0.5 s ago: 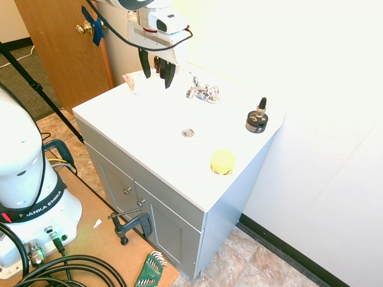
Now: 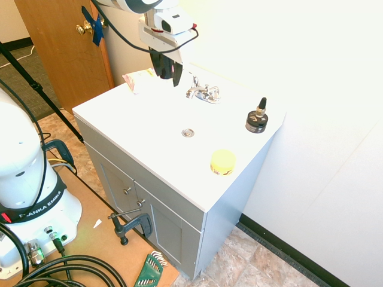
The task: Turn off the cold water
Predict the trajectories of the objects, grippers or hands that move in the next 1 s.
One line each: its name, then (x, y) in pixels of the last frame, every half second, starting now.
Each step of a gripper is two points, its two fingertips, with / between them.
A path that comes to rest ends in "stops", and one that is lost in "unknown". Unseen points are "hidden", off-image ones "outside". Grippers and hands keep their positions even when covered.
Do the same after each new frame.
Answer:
gripper: (179, 86)/(164, 76) (214, 96)/(203, 86) (228, 103)/(218, 93)

